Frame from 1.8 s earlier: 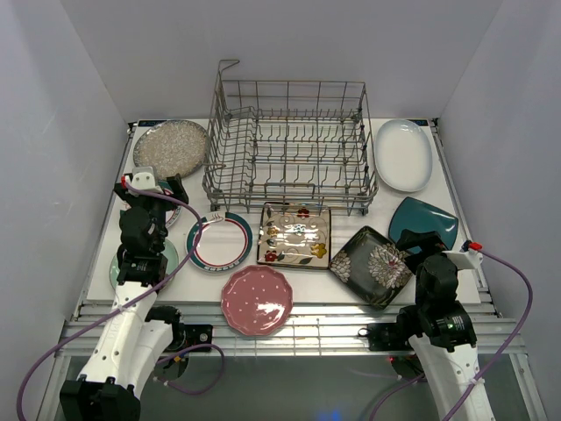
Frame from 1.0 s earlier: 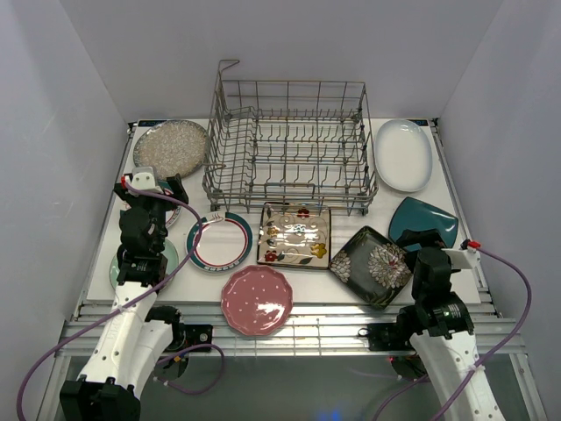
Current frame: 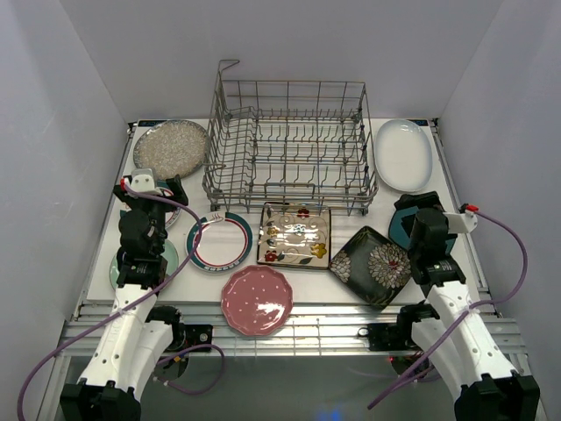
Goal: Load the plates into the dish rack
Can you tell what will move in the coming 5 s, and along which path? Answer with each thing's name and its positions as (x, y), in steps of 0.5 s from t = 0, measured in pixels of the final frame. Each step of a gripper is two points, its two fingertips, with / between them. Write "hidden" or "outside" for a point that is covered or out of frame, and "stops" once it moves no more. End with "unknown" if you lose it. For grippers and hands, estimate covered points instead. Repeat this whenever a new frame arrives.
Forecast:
white oval plate: (403, 155) (403, 155) (403, 155) (403, 155) (403, 155) (403, 155) (403, 155) (402, 153) (397, 154) (404, 163) (410, 175)
robot's left gripper: (143, 178)/(176, 175) (144, 179)/(177, 175) (144, 179)/(177, 175) (143, 178)/(177, 175) (144, 179)/(178, 175) (145, 179)/(178, 176) (145, 179)/(178, 176) (145, 179)/(178, 176) (145, 179)/(178, 176) (145, 179)/(178, 176) (168, 175)/(200, 183)
robot's right gripper: (406, 196)/(419, 221) (419, 187)/(427, 212) (418, 181)/(426, 204) (414, 179)/(422, 200) (413, 176)/(420, 196) (413, 175)/(419, 192) (413, 172)/(417, 187) (413, 181)/(414, 186) (414, 185)/(414, 185) (422, 192)/(422, 192) (431, 202)/(431, 203)

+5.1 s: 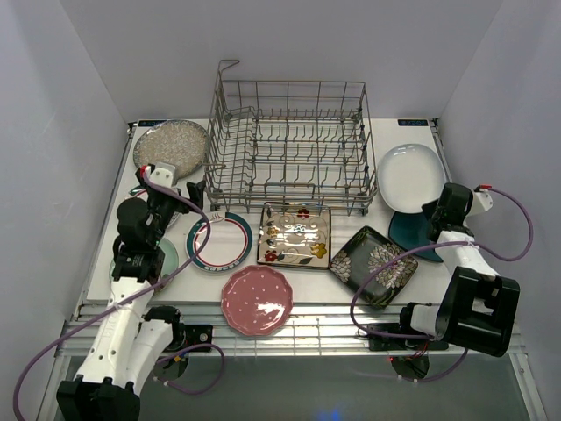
white oval plate: (411, 178) (411, 186) (409, 189) (405, 193) (406, 199) (406, 205) (405, 208) stops
robot's left gripper: (172, 171)/(204, 180) (216, 133)/(246, 152) (295, 147)/(315, 174) (336, 168)/(349, 200) (354, 182)/(365, 214) (368, 204)/(374, 236) (384, 224)/(386, 256) (390, 239)/(389, 268) (396, 236)/(395, 262) (389, 224)/(389, 249) (382, 224)/(382, 239)
robot's right gripper: (432, 205)/(433, 205) (432, 213)/(433, 214) (430, 216)/(430, 217) (427, 219)/(428, 220) (427, 225)/(427, 226) (428, 230)/(428, 230) (428, 234)/(428, 235) stops

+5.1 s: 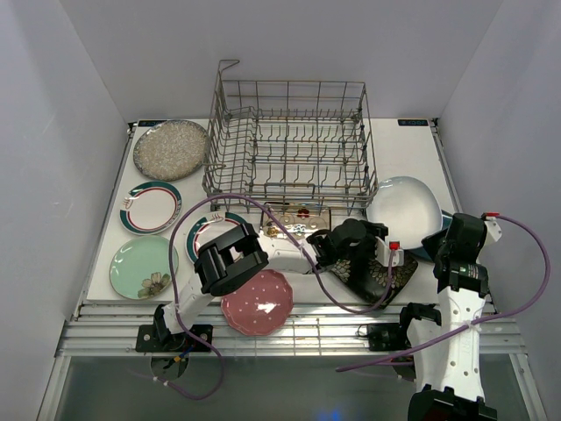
white oval plate: (404, 212) (404, 212) (406, 210) (410, 205) (419, 197) (431, 180) (433, 163) (428, 147) (409, 135) (379, 138) (358, 146)
robot's left gripper: (383, 225)/(382, 239) (384, 235)/(383, 239) (385, 237)/(385, 241) (394, 241)/(394, 243) (408, 230)/(408, 232) (420, 216)/(421, 218) (424, 201)/(425, 204) (420, 186)/(421, 188) (406, 174)/(406, 176) (380, 176)/(381, 178) (361, 181)/(362, 183)
robot's right gripper: (428, 237)/(429, 238) (429, 235)/(430, 236) (431, 233)/(432, 234) (439, 226)/(440, 227) (451, 207)/(453, 208) (464, 191)/(467, 193) (466, 174)/(469, 175) (463, 158)/(467, 159) (432, 141)/(436, 142) (394, 138)/(399, 138) (374, 140)/(379, 140)

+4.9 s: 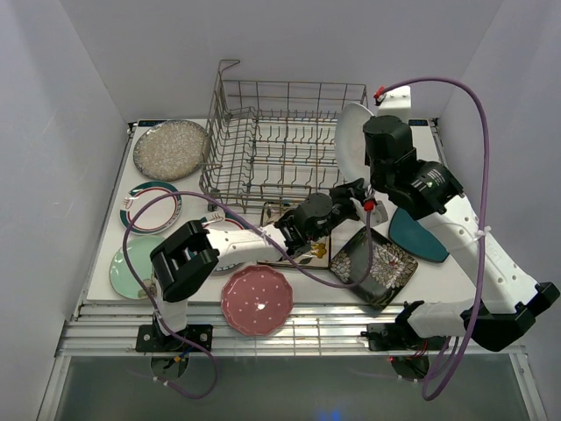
white oval plate: (359, 146) (356, 146) (364, 146) (359, 150) (352, 154) (349, 156) stops
robot's left gripper: (365, 182)/(366, 184) (362, 180)/(363, 182) (372, 178)/(373, 180) (369, 183)/(370, 185) (362, 185)/(363, 187) (358, 186)/(359, 188) (358, 186)/(359, 188) (363, 177)/(374, 206) (363, 173)/(375, 205) (328, 158)/(350, 191) (244, 127)/(280, 151)
robot's right gripper: (379, 140)/(383, 140) (373, 137)/(377, 137) (381, 136)/(385, 136) (378, 141)/(382, 141) (371, 143)/(374, 142) (365, 142)/(368, 141) (366, 141)/(370, 141) (366, 140)/(370, 139) (368, 139)/(372, 139) (368, 139)/(372, 139) (355, 134)/(367, 134)

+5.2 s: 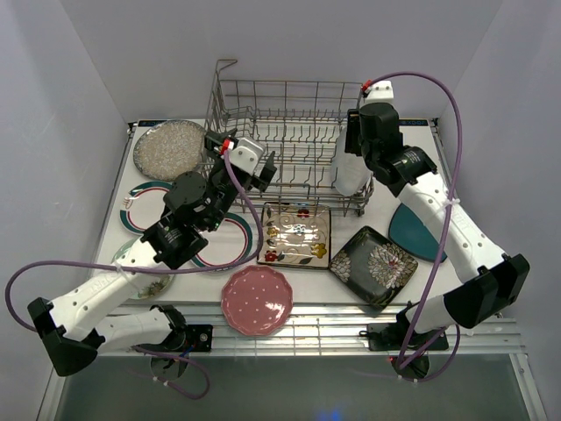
robot's left gripper: (237, 128)/(272, 149) (186, 122)/(224, 131) (160, 133)/(193, 134) (162, 136)/(194, 136) (164, 139)/(195, 139) (167, 144)/(196, 143) (172, 147)/(200, 145) (173, 148)/(201, 146) (170, 147)/(200, 145) stops
robot's right gripper: (352, 135)/(370, 135) (360, 151)/(389, 151) (372, 188)/(389, 189) (383, 204)/(397, 207) (373, 192)/(388, 195) (369, 188)/(381, 191) (371, 183)/(375, 184) (371, 173)/(382, 176) (383, 169)/(409, 178) (397, 203)/(417, 220) (400, 229)/(415, 252)

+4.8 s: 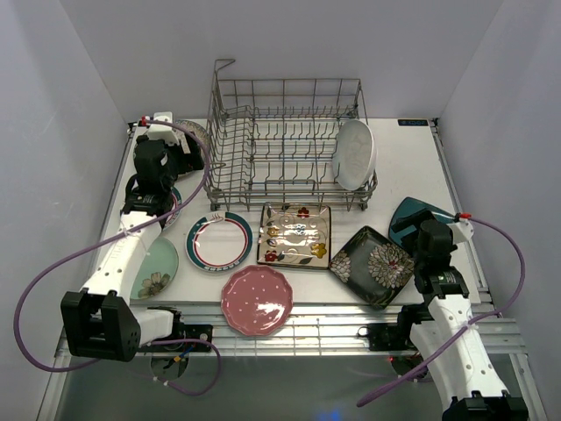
robot's right gripper: (400, 219)/(417, 241) (408, 239)/(419, 264) (414, 249)/(423, 276) (417, 251)/(425, 278) (427, 248)/(432, 275) (421, 241)/(427, 265) (421, 235)/(424, 260) (427, 235)/(428, 259) (428, 243)/(429, 256) (433, 245)/(433, 246) (432, 248)/(432, 248)

